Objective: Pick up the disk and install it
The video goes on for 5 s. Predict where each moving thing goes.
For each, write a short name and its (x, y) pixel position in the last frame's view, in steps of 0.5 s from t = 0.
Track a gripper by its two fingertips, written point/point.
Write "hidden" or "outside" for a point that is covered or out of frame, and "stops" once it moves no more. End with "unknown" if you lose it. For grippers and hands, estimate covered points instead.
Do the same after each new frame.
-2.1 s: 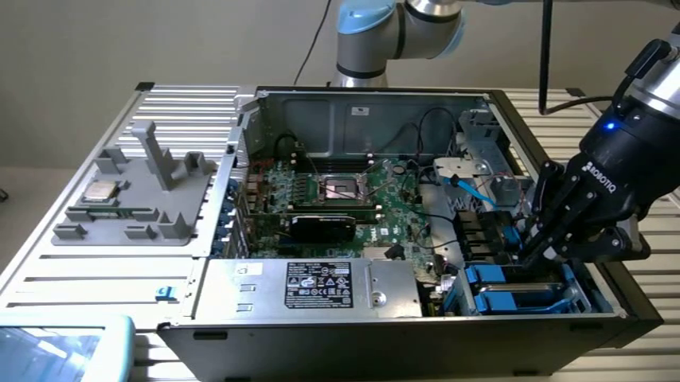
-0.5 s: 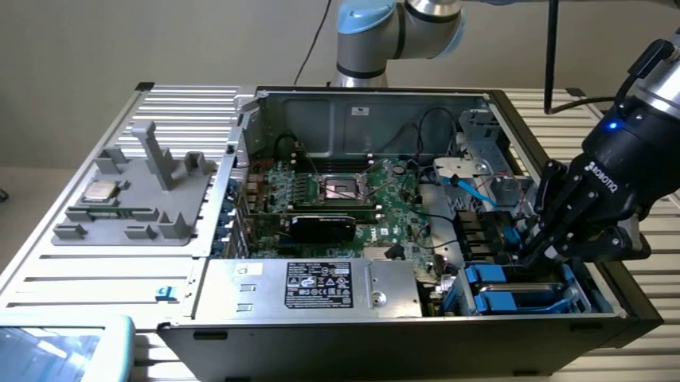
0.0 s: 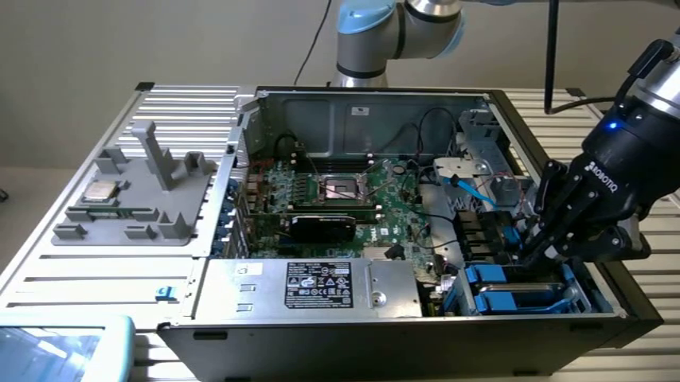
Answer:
gripper: (534, 265)/(531, 261) (532, 267)/(530, 262) (530, 267)/(528, 263) (530, 268)/(528, 263) (530, 268)/(528, 263) (530, 268)/(528, 263) (531, 270)/(526, 261) (539, 275)/(525, 247) (554, 272)/(529, 230) (572, 271)/(536, 214) (581, 271)/(539, 210)

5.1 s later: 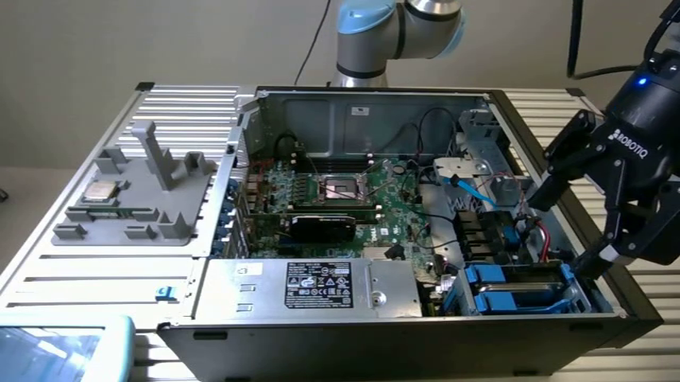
gripper: (581, 271)/(539, 210) (582, 271)/(539, 210) (582, 271)/(539, 210) (577, 270)/(535, 210) (569, 271)/(529, 212) (572, 277)/(529, 218) (582, 285)/(535, 227) (577, 286)/(532, 229) (579, 289)/(536, 232) (578, 289)/(535, 232) (570, 287)/(529, 230)

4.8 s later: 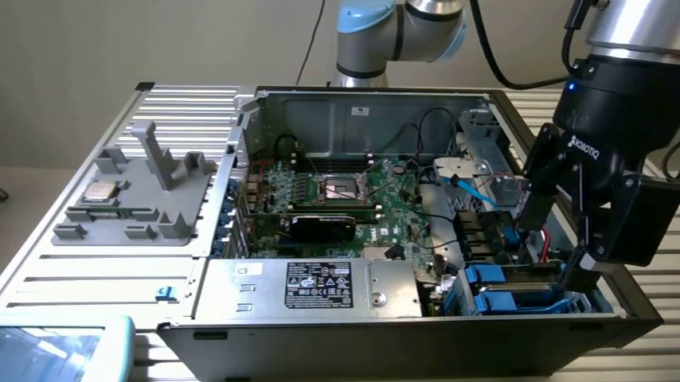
gripper: (571, 287)/(530, 230) (572, 287)/(528, 230) (584, 289)/(531, 231) (591, 289)/(532, 231) (594, 288)/(534, 231) (592, 288)/(533, 230) (584, 288)/(527, 230) (567, 289)/(514, 230) (558, 281)/(511, 222) (558, 282)/(511, 222) (561, 288)/(514, 226)

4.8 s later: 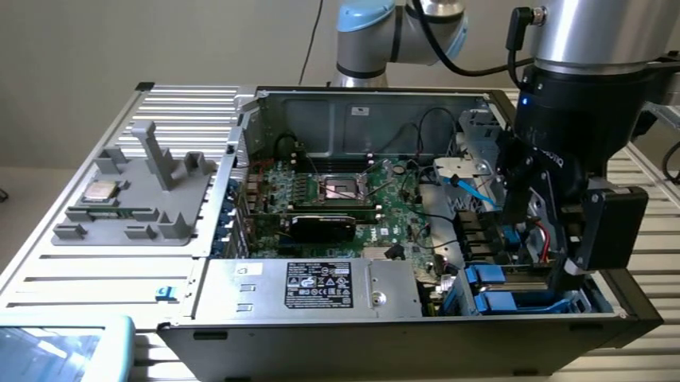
gripper: (560, 286)/(513, 225) (560, 290)/(514, 228) (553, 292)/(514, 231) (547, 293)/(514, 236) (542, 293)/(511, 237) (542, 293)/(512, 236) (542, 293)/(513, 237) (540, 291)/(514, 240) (536, 286)/(511, 235) stops

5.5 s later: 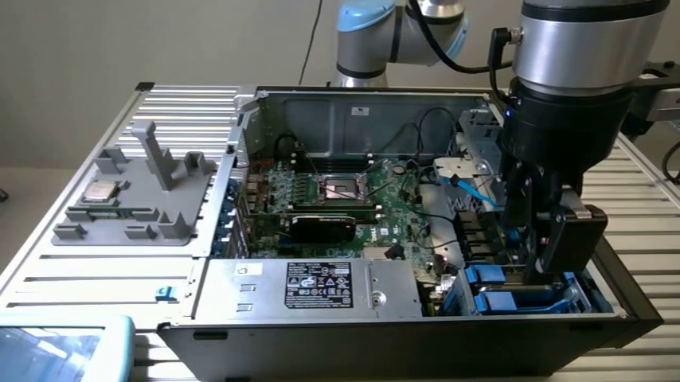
gripper: (537, 279)/(514, 227) (537, 274)/(516, 227) (536, 269)/(518, 229) (535, 267)/(519, 229) (532, 262)/(518, 230) (528, 263)/(515, 230) (523, 264)/(511, 232) (519, 265)/(508, 233) stops

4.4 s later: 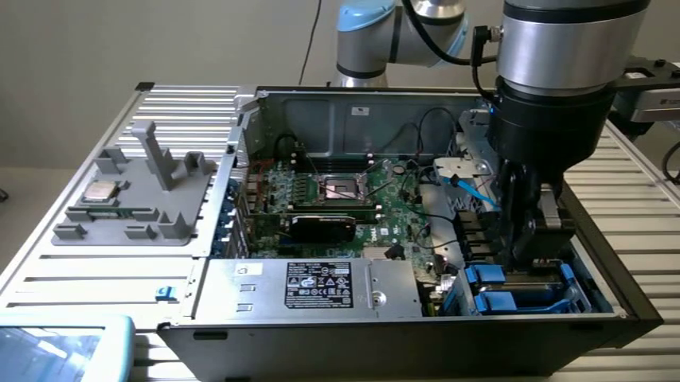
gripper: (517, 266)/(508, 234) (517, 263)/(510, 238) (520, 262)/(512, 238) (521, 259)/(515, 240) (521, 257)/(516, 240) (521, 256)/(515, 239) (520, 255)/(515, 238) (520, 255)/(515, 238) (518, 248)/(516, 242) stops

